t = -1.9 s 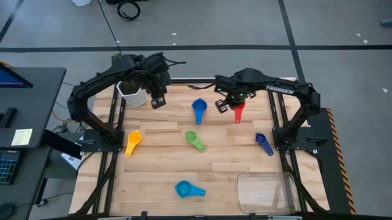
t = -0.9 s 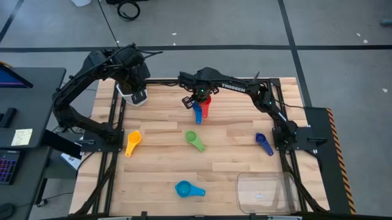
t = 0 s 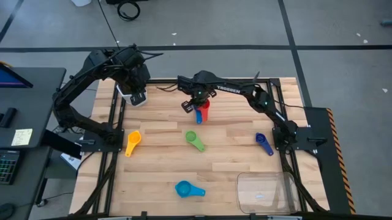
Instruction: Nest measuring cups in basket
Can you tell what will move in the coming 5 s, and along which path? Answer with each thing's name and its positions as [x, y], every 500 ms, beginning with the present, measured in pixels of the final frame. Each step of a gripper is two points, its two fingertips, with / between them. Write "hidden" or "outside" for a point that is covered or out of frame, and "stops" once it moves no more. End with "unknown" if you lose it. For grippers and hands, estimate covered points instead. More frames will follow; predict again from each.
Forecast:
robot's left gripper: [145, 92]/[145, 92] [145, 92]/[145, 92] [145, 92]/[145, 92] [154, 99]/[154, 99] [173, 113]/[173, 113] [180, 117]/[180, 117] [188, 122]/[188, 122] [192, 124]/[192, 124] [194, 124]/[194, 124] [195, 123]/[195, 123] [182, 114]/[182, 114]
robot's right gripper: [198, 108]/[198, 107] [197, 113]/[199, 111] [195, 113]/[198, 112] [201, 100]/[204, 98] [213, 111]/[216, 108] [214, 119]/[216, 116] [212, 120]/[214, 117] [213, 122]/[215, 119] [207, 121]/[209, 118] [204, 122]/[206, 119] [215, 112]/[216, 108]

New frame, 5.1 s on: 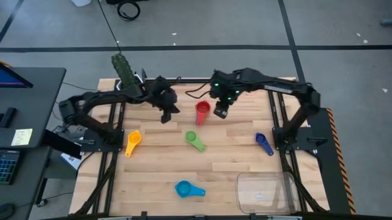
turquoise measuring cup: [189, 189] [189, 189] [189, 189] [189, 189] [189, 189] [189, 189] [189, 189] [188, 189] [186, 187] [183, 170] [180, 148]
robot's left gripper: [180, 113]/[180, 113] [170, 128]/[170, 129] [170, 144]/[169, 148] [178, 163]/[177, 168] [179, 178]/[179, 183] [184, 178]/[184, 183] [182, 180]/[182, 186] [182, 180]/[182, 186] [184, 182]/[183, 183] [183, 174]/[183, 174] [180, 142]/[180, 143]
robot's right gripper: [217, 110]/[219, 107] [228, 109]/[230, 106] [233, 113]/[235, 110] [241, 118]/[241, 115] [242, 118]/[242, 115] [244, 119]/[244, 115] [245, 121]/[244, 117] [246, 130]/[245, 127] [247, 133]/[245, 129] [247, 133]/[245, 129] [241, 131]/[238, 127]

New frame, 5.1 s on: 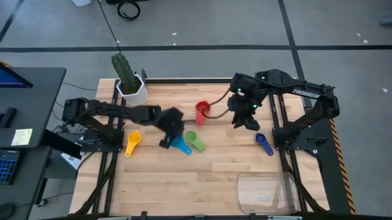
turquoise measuring cup: [179, 144] [185, 132] [191, 120] [197, 108] stops
robot's left gripper: [182, 136]/[182, 136] [190, 109]/[189, 110] [198, 102]/[198, 103] [204, 100]/[204, 101] [206, 103]/[205, 103] [207, 103]/[206, 104] [206, 101]/[205, 102] [206, 102]/[205, 102] [204, 100]/[202, 102] [204, 94]/[202, 96] [190, 99]/[189, 102]
robot's right gripper: [235, 129]/[233, 125] [222, 120]/[224, 116] [222, 114]/[224, 111] [225, 111]/[228, 108] [227, 110]/[230, 107] [229, 111]/[232, 108] [230, 111]/[233, 108] [230, 111]/[233, 108] [230, 111]/[233, 108] [230, 111]/[233, 108] [237, 115]/[238, 111]

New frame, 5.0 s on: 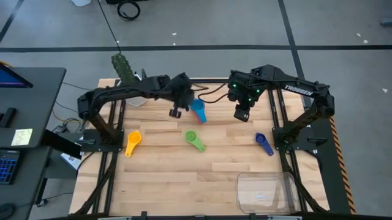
yellow measuring cup: [133, 142] [133, 142] [133, 142] [133, 142] [133, 142] [133, 142] [132, 142] [132, 143] [141, 139] [165, 123] [181, 114]
robot's left gripper: [190, 99]/[189, 102] [167, 124]/[168, 128] [146, 133]/[150, 136] [131, 141]/[134, 143] [135, 141]/[138, 144] [137, 138]/[140, 140] [135, 140]/[138, 142] [135, 140]/[138, 141] [146, 142]/[146, 143] [172, 122]/[173, 123] [194, 107]/[194, 107]
robot's right gripper: [237, 115]/[238, 111] [237, 118]/[238, 114] [236, 121]/[237, 117] [236, 122]/[237, 118] [236, 122]/[237, 119] [236, 123]/[237, 119] [236, 123]/[237, 119] [236, 122]/[237, 119] [236, 122]/[237, 118] [244, 112]/[244, 108] [247, 103]/[248, 98]

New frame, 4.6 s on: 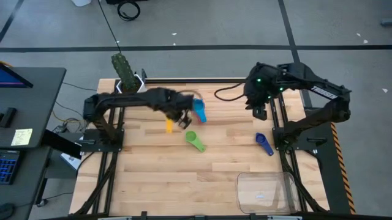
yellow measuring cup: [170, 120] [184, 113] [194, 107] [196, 108] [194, 109] [195, 110] [196, 110] [197, 113] stops
robot's left gripper: [177, 117]/[177, 117] [197, 107]/[198, 107] [200, 103]/[200, 103] [203, 103]/[204, 103] [199, 106]/[200, 106] [201, 107]/[202, 107] [201, 109]/[202, 109] [201, 110]/[204, 112] [203, 110]/[208, 112] [199, 104]/[203, 108] [190, 121]/[191, 128]
robot's right gripper: [246, 110]/[246, 106] [247, 101]/[248, 97] [247, 96]/[247, 92] [247, 92]/[249, 88] [247, 92]/[249, 88] [247, 92]/[249, 88] [247, 92]/[249, 88] [247, 92]/[249, 88] [247, 92]/[249, 88] [246, 102]/[246, 98] [248, 111]/[247, 106]

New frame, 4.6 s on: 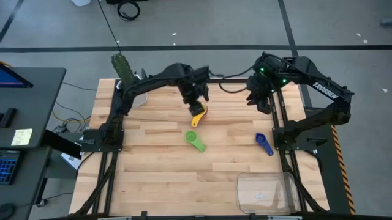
green measuring cup: [194, 140] [194, 140] [194, 140] [194, 140] [195, 141] [197, 141] [197, 136] [196, 125] [194, 113] [193, 107] [194, 107]
robot's left gripper: [195, 108]/[198, 113] [191, 123]/[191, 130] [187, 131]/[187, 138] [192, 136]/[191, 143] [189, 138]/[188, 144] [191, 138]/[191, 144] [188, 143]/[188, 143] [179, 132]/[179, 133] [185, 113]/[185, 114] [193, 99]/[193, 100] [192, 103]/[192, 103]
robot's right gripper: [247, 105]/[247, 101] [248, 112]/[247, 107] [250, 117]/[248, 112] [251, 119]/[249, 114] [251, 119]/[249, 114] [251, 118]/[249, 114] [251, 118]/[249, 114] [250, 117]/[249, 113] [246, 107]/[248, 103] [242, 103]/[244, 100] [242, 102]/[244, 98]

